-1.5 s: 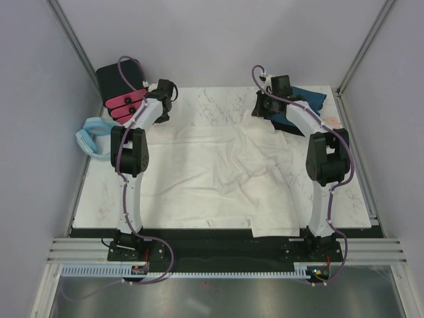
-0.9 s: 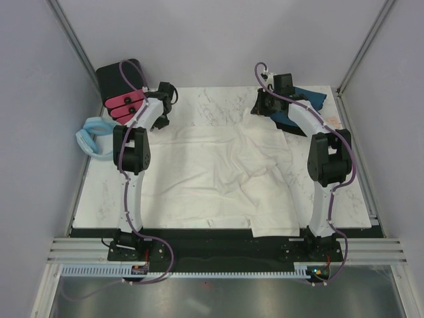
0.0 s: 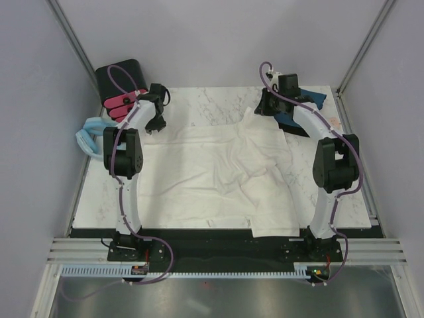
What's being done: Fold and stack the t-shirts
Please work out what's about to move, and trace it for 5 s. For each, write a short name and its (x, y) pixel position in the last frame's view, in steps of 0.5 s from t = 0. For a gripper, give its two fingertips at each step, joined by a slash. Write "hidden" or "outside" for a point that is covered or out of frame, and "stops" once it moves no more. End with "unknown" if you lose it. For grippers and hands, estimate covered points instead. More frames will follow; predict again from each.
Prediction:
robot's left gripper: (151, 133)/(158, 131) (154, 125)/(162, 122) (153, 123)/(161, 121) (153, 129)/(161, 127) (154, 126)/(162, 124) (153, 132)/(160, 130) (152, 129)/(159, 128) (153, 129)/(160, 127) (156, 130)/(161, 129) (160, 133)/(160, 133) (165, 127)/(165, 127)
robot's right gripper: (257, 111)/(257, 111) (263, 115)/(263, 115) (262, 136)/(262, 136) (265, 137)/(265, 137) (267, 139)/(267, 139) (267, 140)/(267, 140) (269, 142)/(269, 142) (269, 143)/(269, 143) (268, 141)/(268, 141) (268, 138)/(268, 138) (270, 138)/(270, 138)

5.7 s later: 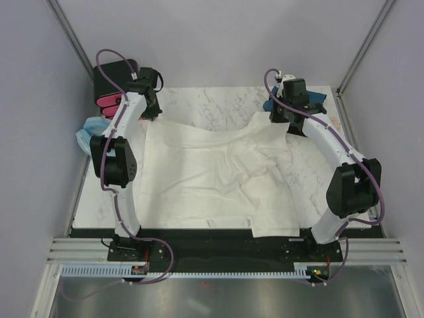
white t-shirt: (217, 176) (217, 171) (216, 169) (216, 169) (216, 170) (216, 175) (215, 179) (214, 172) (213, 163) stops
robot's left gripper: (152, 119)/(152, 119) (143, 114)/(143, 114) (141, 117)/(141, 117) (140, 116)/(140, 116) (139, 117)/(139, 117) (140, 123)/(140, 123) (143, 139)/(143, 139) (141, 115)/(141, 115) (139, 107)/(139, 107) (138, 110)/(138, 110) (139, 118)/(139, 118)
robot's right gripper: (272, 117)/(272, 117) (268, 106)/(268, 106) (265, 94)/(265, 94) (265, 96)/(265, 96) (264, 102)/(264, 102) (262, 110)/(262, 110) (258, 135)/(258, 135) (261, 110)/(261, 110) (266, 99)/(266, 99) (267, 96)/(267, 96) (259, 103)/(259, 103)

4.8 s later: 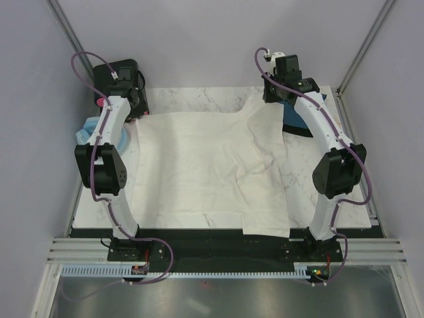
white t-shirt: (213, 163) (213, 171) (212, 175) (212, 179) (211, 181) (212, 183) (212, 185) (210, 184) (207, 175) (208, 177) (208, 182)
robot's left gripper: (139, 117)/(139, 117) (140, 121)/(140, 121) (142, 135)/(142, 135) (143, 146)/(143, 146) (144, 151)/(144, 151) (142, 167)/(142, 167) (138, 175)/(138, 175) (133, 156)/(133, 156) (125, 117)/(125, 117) (132, 136)/(132, 136) (135, 154)/(135, 154)
robot's right gripper: (265, 97)/(265, 97) (256, 121)/(256, 121) (254, 135)/(254, 135) (251, 148)/(251, 148) (253, 160)/(253, 160) (258, 170)/(258, 170) (259, 180)/(259, 180) (257, 173)/(257, 173) (259, 127)/(259, 127) (258, 133)/(258, 133) (256, 153)/(256, 153)

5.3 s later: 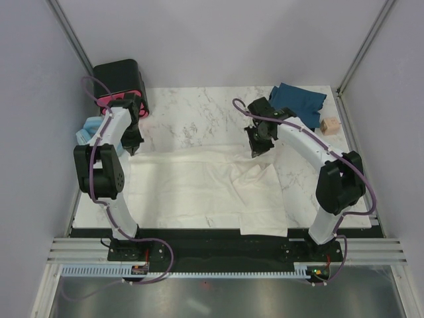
white t-shirt: (209, 185) (209, 185) (209, 185) (209, 185) (209, 185) (210, 184) (214, 182) (218, 177) stops
robot's left gripper: (131, 154)/(131, 154) (132, 165)/(132, 165) (130, 175)/(133, 174) (131, 160)/(134, 159) (154, 154)/(157, 153) (159, 158)/(159, 158) (159, 155)/(159, 155) (158, 146)/(158, 146) (154, 148)/(154, 148) (151, 133)/(151, 133) (156, 145)/(156, 145)
robot's right gripper: (254, 156)/(254, 156) (258, 166)/(258, 166) (259, 178)/(262, 177) (258, 154)/(264, 153) (257, 151)/(262, 150) (264, 152)/(264, 152) (272, 148)/(272, 148) (277, 143)/(277, 143) (280, 145)/(280, 145) (283, 129)/(285, 129) (284, 142)/(284, 142)

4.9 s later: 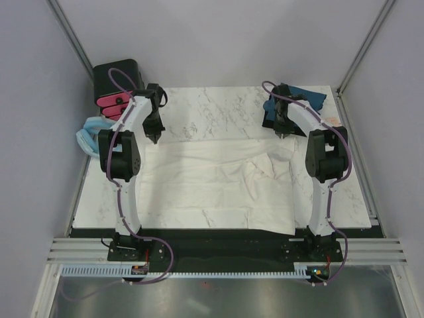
robot's right gripper: (282, 137)/(284, 137) (292, 145)/(292, 145) (294, 144)/(294, 144) (288, 136)/(291, 136) (276, 144)/(283, 146) (267, 156)/(277, 158) (271, 158)/(271, 158) (264, 170)/(264, 170) (261, 179)/(261, 179) (266, 169)/(271, 169) (270, 168)/(273, 168)

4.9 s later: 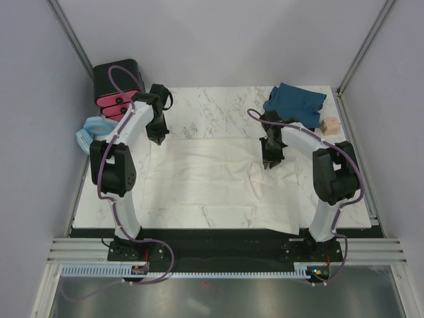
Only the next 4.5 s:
robot's left gripper: (159, 143)/(159, 143) (160, 145)/(160, 145) (162, 145)/(162, 145) (167, 152)/(167, 152) (169, 149)/(169, 149) (169, 144)/(169, 144) (161, 144)/(161, 144) (162, 164)/(170, 162) (157, 176)/(165, 173) (165, 192)/(172, 190)
robot's right gripper: (266, 167)/(269, 167) (281, 180)/(284, 180) (288, 142)/(292, 143) (287, 149)/(287, 149) (286, 143)/(286, 143) (280, 137)/(284, 138) (295, 130)/(302, 132) (295, 168)/(305, 169) (289, 185)/(301, 188) (283, 194)/(293, 196)

